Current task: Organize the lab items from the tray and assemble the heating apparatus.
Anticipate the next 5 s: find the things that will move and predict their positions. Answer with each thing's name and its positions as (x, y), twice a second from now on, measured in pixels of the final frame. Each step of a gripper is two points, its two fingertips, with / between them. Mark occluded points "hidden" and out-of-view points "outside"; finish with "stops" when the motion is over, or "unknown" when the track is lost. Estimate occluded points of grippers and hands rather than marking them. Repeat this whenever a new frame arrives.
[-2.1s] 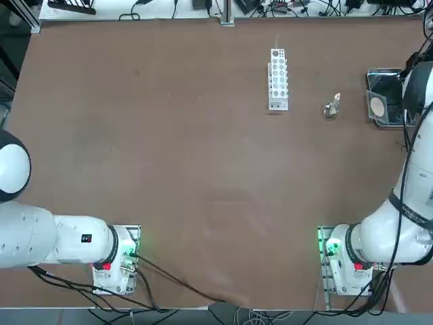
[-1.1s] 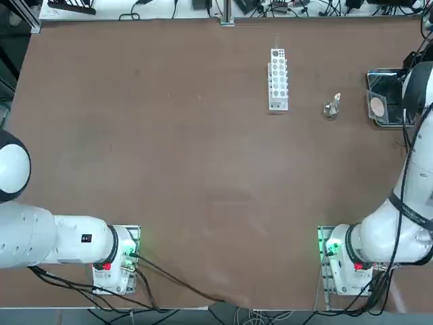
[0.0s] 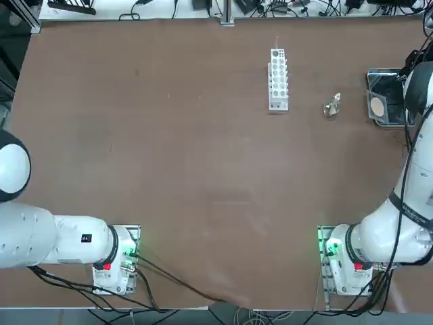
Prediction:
black wire tripod stand: (402, 85) (402, 85) (402, 85) (402, 85) (402, 81) (401, 67) (395, 47) (371, 40) (358, 55) (350, 73) (345, 84)
right gripper: (398, 76)/(413, 83) (398, 75)/(409, 80) (398, 75)/(403, 77) (398, 73)/(403, 75) (399, 69)/(403, 71) (399, 55)/(403, 57) (392, 33)/(396, 35) (366, 28)/(371, 30) (351, 43)/(356, 45) (342, 62)/(347, 64) (337, 72)/(342, 74)

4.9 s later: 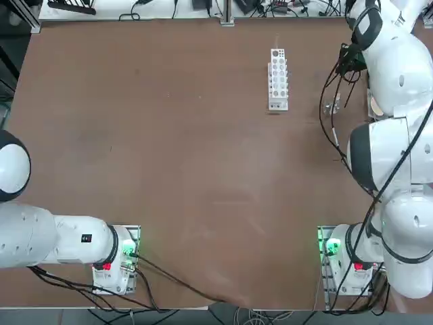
black wire tripod stand: (346, 83) (342, 87) (338, 94) (338, 98) stops
right gripper: (338, 71)/(343, 73) (334, 75)/(339, 77) (332, 81)/(336, 83) (332, 86)/(337, 87) (329, 85)/(343, 89) (325, 79)/(342, 89) (340, 69)/(357, 78) (360, 59)/(378, 66) (379, 50)/(399, 55) (382, 68)/(400, 69) (383, 74)/(403, 75)

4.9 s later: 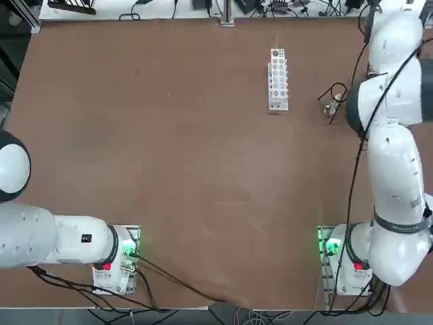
right gripper: (383, 73)/(402, 74) (385, 77)/(405, 76) (383, 80)/(402, 77) (377, 83)/(394, 81) (373, 86)/(390, 83) (371, 91)/(387, 86) (369, 95)/(384, 90) (368, 97)/(383, 92) (368, 101)/(381, 95) (367, 103)/(380, 97) (367, 104)/(379, 99)

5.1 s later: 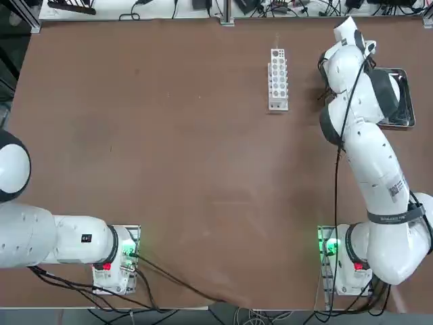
right gripper: (367, 104)/(379, 99) (368, 104)/(378, 100) (370, 103)/(375, 101) (371, 103)/(374, 101) (371, 101)/(373, 100) (371, 98)/(373, 97) (373, 94)/(375, 93) (380, 88)/(382, 86) (383, 85)/(386, 83) (386, 81)/(389, 80) (394, 72)/(397, 71)

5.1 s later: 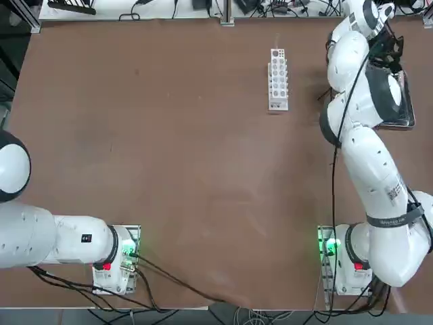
wire gauze square with beige centre: (401, 80) (395, 68) (389, 56) (376, 53) (364, 53) (355, 57) (349, 65) (343, 75) (342, 83) (341, 87) (341, 88)
right gripper: (396, 70)/(399, 68) (390, 59)/(393, 57) (383, 49)/(386, 46) (369, 47)/(372, 44) (356, 48)/(358, 46) (347, 52)/(349, 50) (340, 61)/(342, 59) (335, 72)/(336, 69) (335, 79)/(336, 77) (334, 83)/(335, 80) (333, 84)/(335, 81)

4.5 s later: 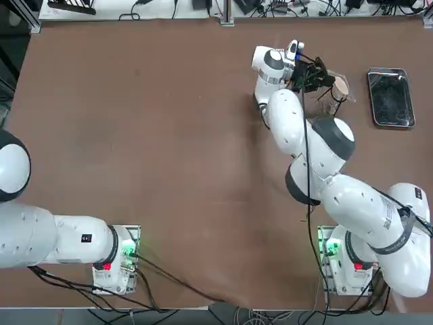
right gripper: (334, 83)/(335, 80) (333, 84)/(335, 81) (333, 86)/(334, 82) (329, 90)/(334, 81) (325, 91)/(334, 75) (325, 81)/(339, 61) (333, 62)/(353, 43) (343, 48)/(367, 28) outside outside outside

